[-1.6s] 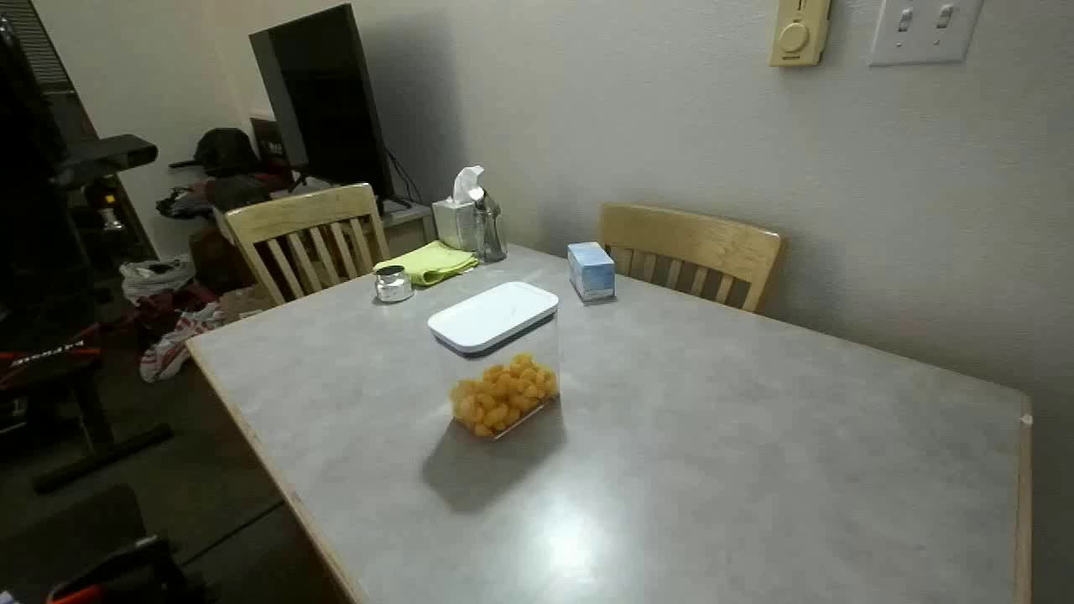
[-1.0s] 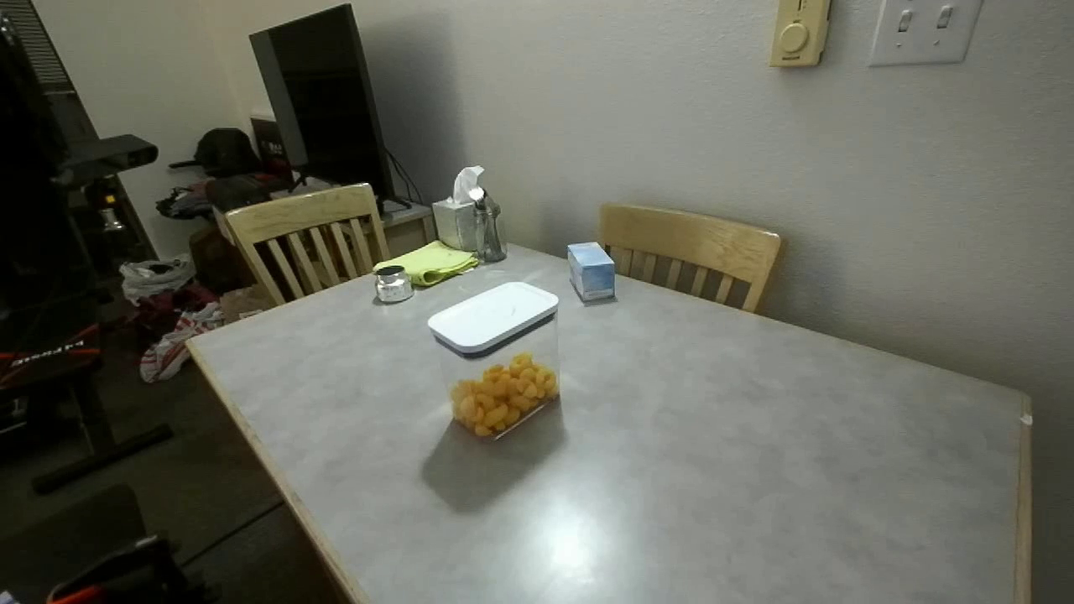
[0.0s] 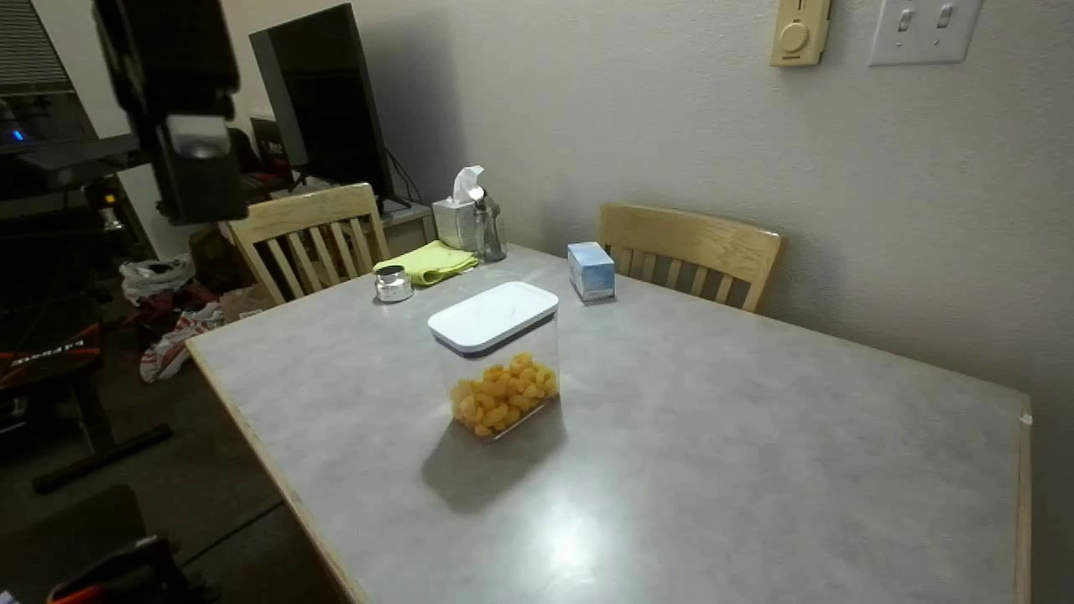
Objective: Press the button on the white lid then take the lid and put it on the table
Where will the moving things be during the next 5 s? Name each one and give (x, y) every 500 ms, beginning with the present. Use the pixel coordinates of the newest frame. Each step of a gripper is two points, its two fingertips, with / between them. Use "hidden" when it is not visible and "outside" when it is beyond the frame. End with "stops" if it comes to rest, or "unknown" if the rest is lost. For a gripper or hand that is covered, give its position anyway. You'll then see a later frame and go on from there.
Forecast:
gripper: (222, 214)/(194, 221) (294, 210)/(241, 221) (294, 208)/(241, 220) (329, 202)/(262, 216) (389, 167)/(315, 188) (440, 159)/(380, 163) (463, 167)/(407, 166) (475, 191)/(423, 180) (521, 213)/(472, 199) (541, 225)/(493, 210) (531, 239)/(501, 228)

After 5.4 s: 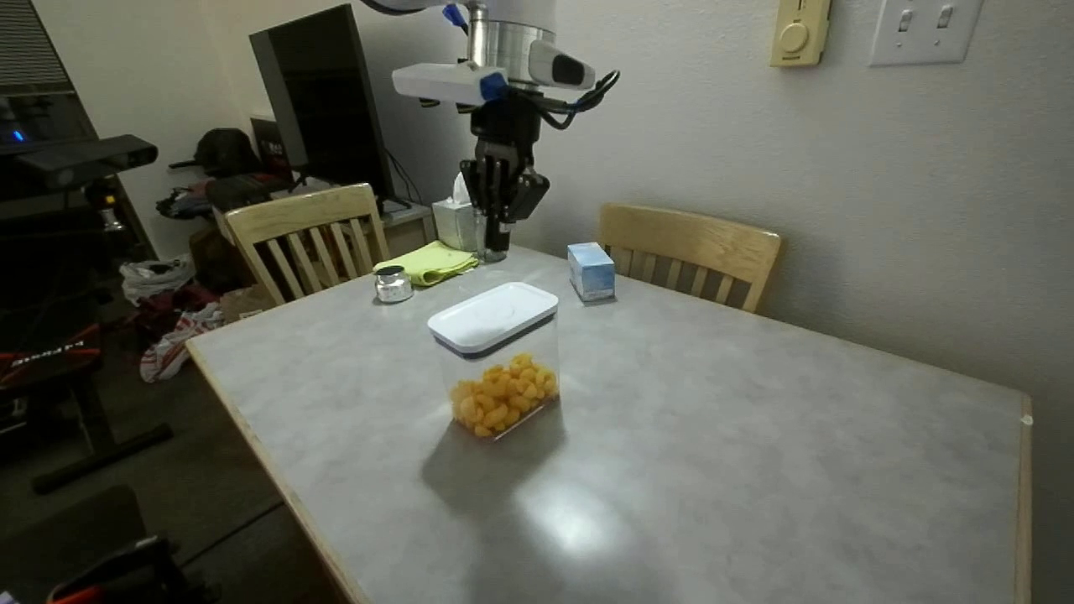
gripper: (502, 251)/(495, 248) (491, 274)/(490, 274) (496, 303)/(496, 303) (486, 307)/(486, 307) (492, 307)/(491, 307) (489, 314)/(489, 314) (494, 312)/(494, 312) (499, 320)/(499, 320) (500, 324)/(500, 324) (506, 314)/(505, 313) (523, 304)/(523, 304)

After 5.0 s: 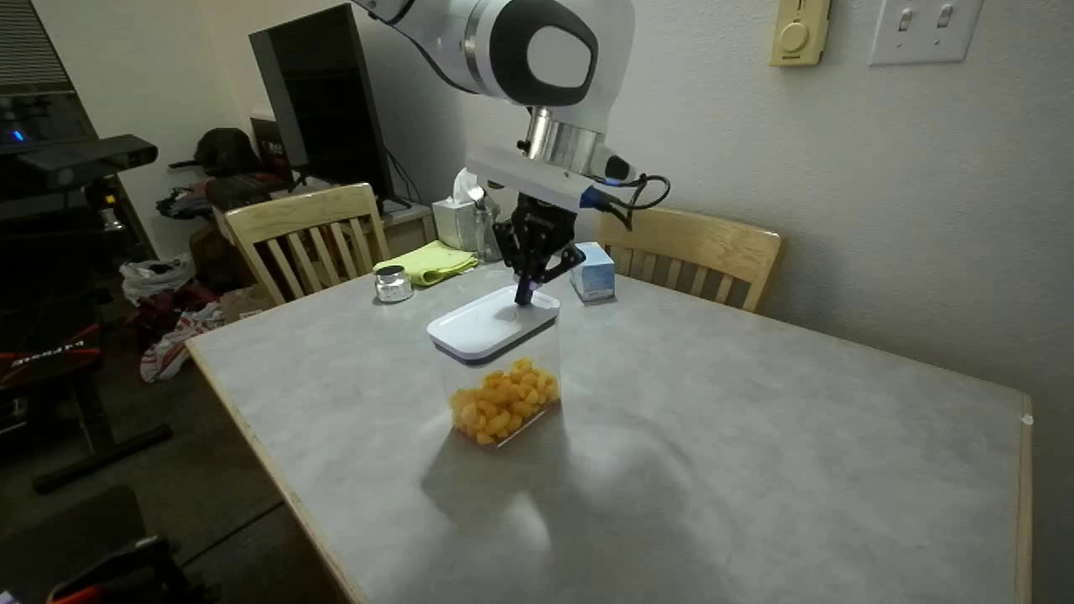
gripper: (523, 304)/(523, 304) (530, 310)/(529, 310) (509, 315)/(509, 315) (505, 296)/(505, 296) (476, 295)/(476, 295) (444, 315)/(443, 315) (443, 316)/(443, 316) (458, 313)/(458, 313) (479, 316)/(479, 316) (500, 318)/(500, 318) (501, 318)/(500, 318)

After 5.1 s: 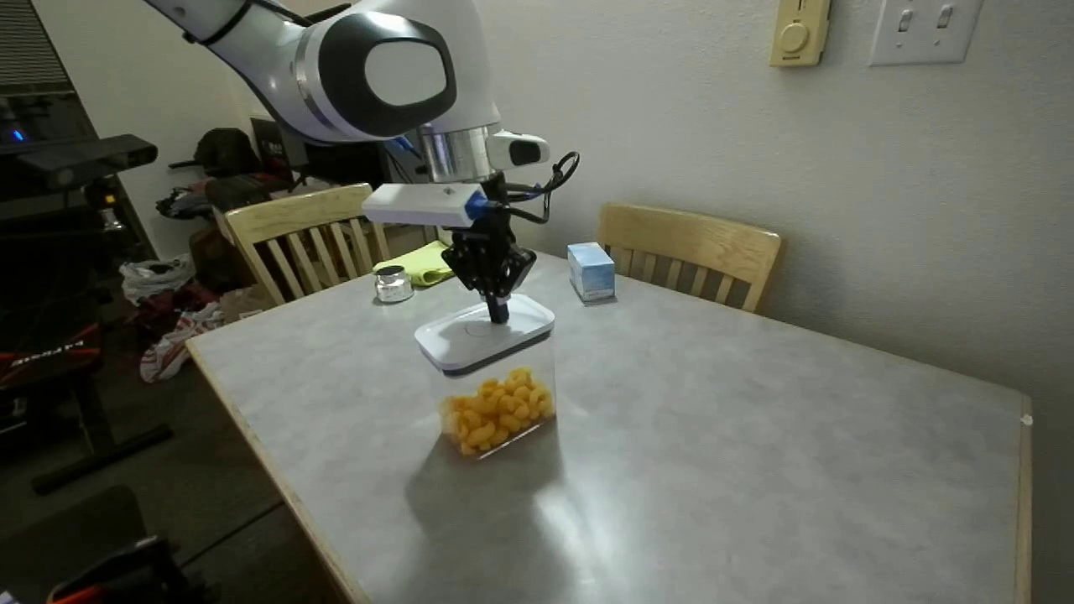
clear snack container with white lid: (490, 374) (490, 374) (484, 379) (480, 381) (476, 382) stops
gripper: (501, 318)/(500, 318) (501, 318)/(500, 318) (495, 323)/(495, 323) (491, 326)/(490, 326) (488, 327)/(488, 327) (481, 329)/(480, 329) (473, 327)/(467, 324) (481, 328)/(458, 319) (482, 327)/(457, 317) (464, 325)/(463, 325) (441, 327)/(441, 327)

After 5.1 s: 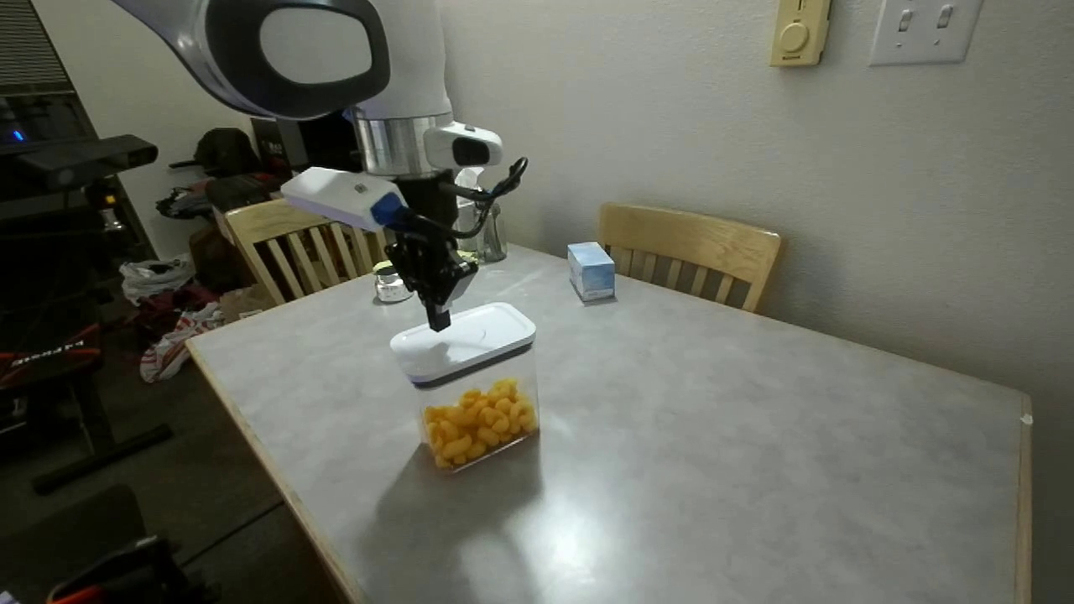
clear snack container with white lid: (470, 384) (470, 384) (470, 384) (487, 375) (506, 374) (512, 377) (503, 382) stops
gripper: (441, 326)/(441, 326) (443, 322)/(442, 322) (447, 336)/(446, 336) (466, 329)/(466, 329) (494, 330)/(493, 330) (495, 335)/(495, 335) (491, 336)/(490, 335) (478, 335)/(451, 324) (473, 267)/(427, 265) (488, 245)/(442, 240) (495, 265)/(453, 252)

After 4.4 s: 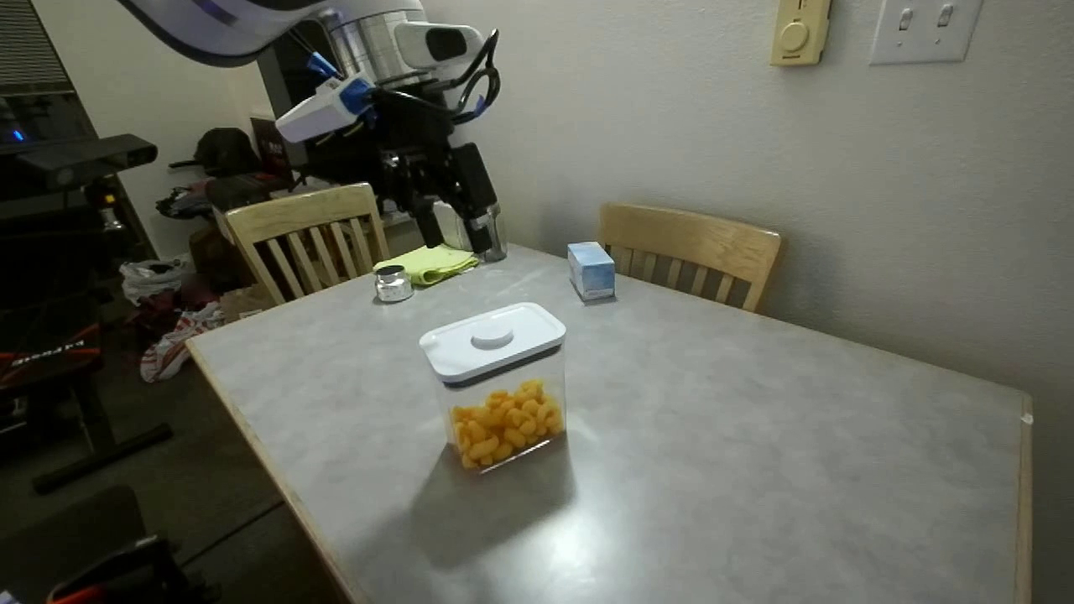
gripper: (484, 248)/(438, 245) (496, 251)/(452, 240) (504, 312)/(463, 292) (503, 312)/(462, 292) (513, 312)/(473, 291) (514, 313)/(476, 288) (512, 328)/(482, 306) (508, 329)/(492, 317) (515, 331)/(486, 309) (521, 337)/(486, 308) (518, 343)/(493, 321)

